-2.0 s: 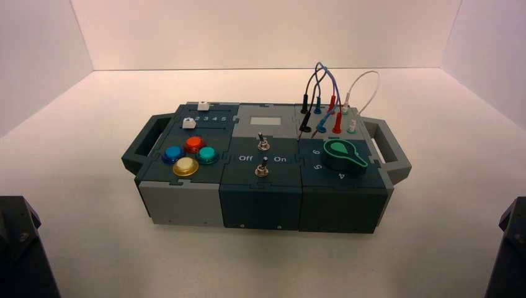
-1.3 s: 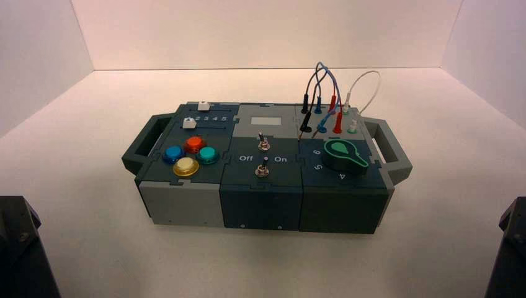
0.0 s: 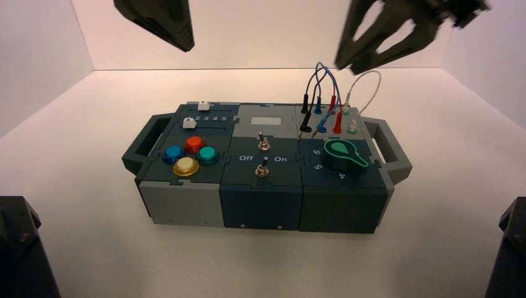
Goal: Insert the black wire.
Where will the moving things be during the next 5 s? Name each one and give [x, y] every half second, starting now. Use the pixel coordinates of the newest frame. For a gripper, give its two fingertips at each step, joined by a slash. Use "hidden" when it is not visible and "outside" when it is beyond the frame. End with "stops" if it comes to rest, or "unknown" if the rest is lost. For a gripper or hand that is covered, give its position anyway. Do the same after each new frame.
robot's left gripper: [183, 43]/[183, 43] [187, 41]/[187, 41] [186, 38]/[186, 38] [186, 38]/[186, 38] [188, 31]/[188, 31] [187, 32]/[187, 32] [188, 32]/[188, 32] [187, 32]/[187, 32] [191, 23]/[191, 23] stops
robot's right gripper: [340, 50]/[379, 66] [292, 87]/[347, 98] [283, 101]/[338, 109] [287, 98]/[341, 106] [282, 103]/[335, 111] [281, 107]/[333, 113] [284, 111]/[333, 117] [285, 113]/[333, 119] [285, 113]/[331, 119] [283, 113]/[329, 120] [283, 118]/[325, 124]

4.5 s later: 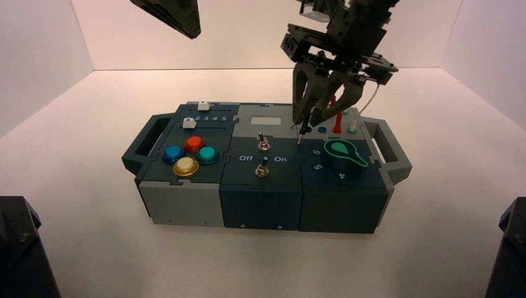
robot's right gripper: [283, 113]/[329, 120] [283, 118]/[325, 124] [301, 122]/[309, 123] [307, 113]/[314, 114] [305, 104]/[312, 105] [306, 102]/[313, 102] [307, 102]/[314, 103] [307, 107]/[315, 108] stops

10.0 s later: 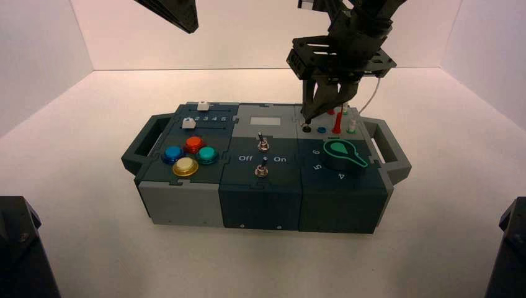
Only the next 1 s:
robot's right gripper: [306, 114]/[313, 114] [305, 118]/[312, 117] [302, 125]/[309, 124]

